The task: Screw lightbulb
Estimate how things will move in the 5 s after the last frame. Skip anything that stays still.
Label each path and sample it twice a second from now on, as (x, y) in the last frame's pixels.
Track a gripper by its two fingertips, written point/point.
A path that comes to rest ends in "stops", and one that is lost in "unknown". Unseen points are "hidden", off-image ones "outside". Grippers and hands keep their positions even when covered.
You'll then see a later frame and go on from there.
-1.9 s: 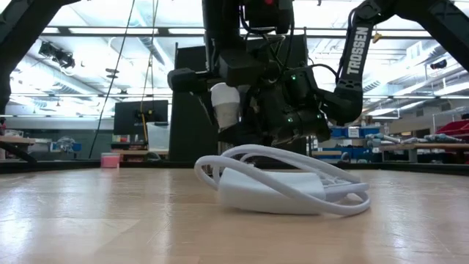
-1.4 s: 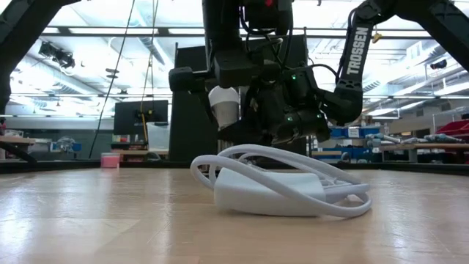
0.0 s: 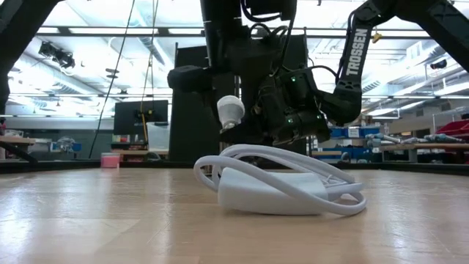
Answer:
white lightbulb: (230, 113) (221, 120) (200, 149) (189, 159) stops
metal lamp socket: (231, 154) (233, 154) (233, 154) (239, 154) (250, 154) (255, 154) stops
robot's left gripper: (250, 106)/(218, 120) (248, 102)/(221, 119) (227, 100)/(204, 117) (210, 97)/(189, 113) (268, 109)/(271, 127) (361, 44)/(401, 21) outside outside (220, 20)/(233, 4) (190, 75)/(204, 63) (172, 122)/(188, 112)
robot's right gripper: (219, 138)/(219, 147) (220, 141)/(219, 149) (220, 140)/(220, 149) (225, 137)/(223, 147) (236, 144)/(234, 152) (261, 109)/(256, 122) (277, 92)/(274, 104) (292, 62)/(287, 76) (279, 65)/(280, 77) (241, 76)/(247, 86) (236, 88)/(242, 96)

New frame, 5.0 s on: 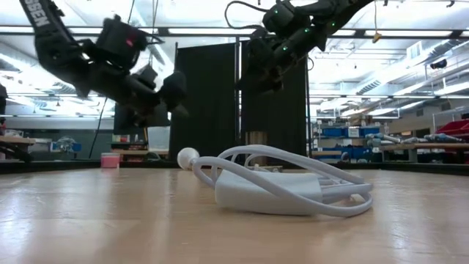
white lightbulb: (190, 159) (190, 159) (188, 159) (183, 159) (187, 159) (198, 158) (210, 158) (213, 158) (215, 158) (214, 158) (203, 158)
robot's left gripper: (172, 123)/(187, 113) (172, 128)/(187, 119) (184, 139)/(198, 133) (183, 162)/(199, 155) (195, 162)/(210, 155) (212, 159)/(227, 150) (231, 143)/(244, 131) (234, 114)/(248, 105) (208, 121)/(227, 116) (177, 140)/(197, 139) (155, 151)/(174, 154)
robot's right gripper: (236, 88)/(242, 96) (234, 87)/(239, 96) (231, 82)/(234, 92) (235, 85)/(237, 94) (246, 93)/(245, 102) (257, 102)/(255, 108) (259, 102)/(254, 106) (257, 90)/(250, 95) (251, 120)/(243, 121) (238, 134)/(226, 131) (234, 128)/(223, 123)

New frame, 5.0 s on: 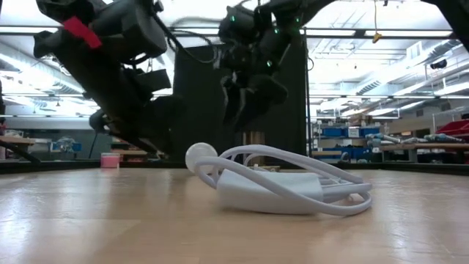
white lightbulb: (203, 158) (193, 158) (184, 158) (174, 158) (173, 159) (185, 158) (218, 84) (232, 98) (243, 106) (251, 109) (256, 110)
metal lamp socket: (254, 154) (255, 154) (255, 154) (255, 154) (255, 154) (255, 154) (255, 154) (255, 154) (258, 154) (266, 154) (272, 154)
robot's left gripper: (155, 151)/(174, 154) (139, 154)/(157, 159) (122, 154)/(140, 160) (124, 154)/(142, 159) (125, 153)/(143, 159) (126, 153)/(144, 158) (162, 132)/(181, 133) (187, 126)/(205, 127) (209, 130)/(224, 130) (226, 132)/(234, 133) (238, 112)/(248, 111)
robot's right gripper: (234, 128)/(223, 123) (211, 147)/(201, 141) (195, 169)/(189, 165) (184, 164)/(182, 162) (187, 166)/(183, 164) (203, 163)/(200, 163) (232, 93)/(230, 100) (238, 113)/(239, 117) (246, 122)/(246, 126) (254, 129)/(254, 131) (261, 132)/(261, 134)

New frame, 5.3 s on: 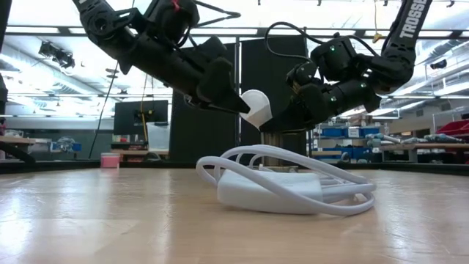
white lightbulb: (256, 110) (259, 111) (201, 145) (166, 159) (152, 159) (147, 159) (142, 159) (143, 154) (179, 132) (238, 101) (256, 91)
robot's left gripper: (239, 109)/(250, 108) (246, 96)/(256, 93) (254, 81)/(264, 76) (205, 100)/(217, 102) (167, 122)/(169, 129) (157, 140)/(150, 147) (154, 163)/(143, 169) (146, 157)/(133, 165) (190, 120)/(182, 126) (241, 102)/(236, 112) (257, 87)/(252, 97)
robot's right gripper: (261, 131)/(260, 134) (262, 124)/(261, 128) (259, 117)/(259, 121) (266, 108)/(266, 111) (262, 97)/(260, 102) (262, 95)/(259, 101) (262, 94)/(259, 100) (261, 93)/(259, 100) (268, 98)/(267, 106) (271, 85)/(271, 97) (273, 83)/(274, 94)

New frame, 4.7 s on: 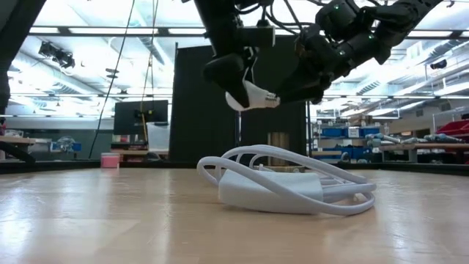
white lightbulb: (250, 96) (261, 89) (259, 103) (261, 105) (265, 103) (271, 109) (272, 113) stops
robot's left gripper: (251, 93)/(247, 103) (263, 84)/(260, 94) (264, 101)/(255, 111) (265, 99)/(256, 110) (279, 92)/(270, 103) (285, 97)/(278, 106) (286, 106)/(278, 114) (285, 106)/(277, 112) stops
robot's right gripper: (277, 92)/(278, 101) (277, 92)/(278, 101) (282, 93)/(283, 103) (278, 114)/(279, 121) (281, 119)/(283, 125) (288, 125)/(290, 131) (291, 126)/(293, 133) (295, 129)/(296, 135) (297, 128)/(298, 133) (300, 132)/(307, 136) (284, 144)/(292, 150)

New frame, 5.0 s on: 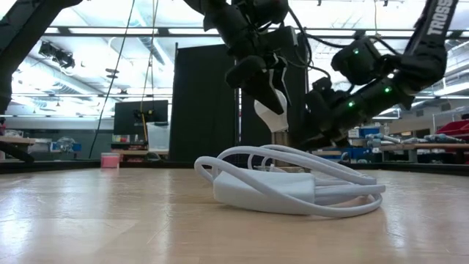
white lightbulb: (273, 113) (270, 113) (267, 112) (257, 114) (248, 115) (249, 107) (253, 89) (248, 75) (237, 64) (228, 60) (230, 85)
metal lamp socket: (282, 154) (271, 154) (261, 154) (247, 154) (238, 155) (236, 155) stops
robot's left gripper: (287, 106)/(280, 111) (286, 106)/(278, 112) (286, 107)/(278, 112) (277, 111)/(270, 118) (267, 105)/(266, 109) (261, 109)/(261, 112) (266, 97)/(268, 98) (270, 41)/(276, 38) (253, 33)/(258, 29) (239, 58)/(245, 55) (237, 84)/(244, 80)
robot's right gripper: (286, 143)/(293, 149) (278, 144)/(285, 150) (279, 137)/(284, 144) (281, 128)/(285, 136) (283, 123)/(286, 131) (283, 123)/(286, 131) (274, 113)/(277, 120) (298, 83)/(299, 92) (307, 86)/(307, 96) (300, 86)/(301, 96) (285, 99)/(288, 109)

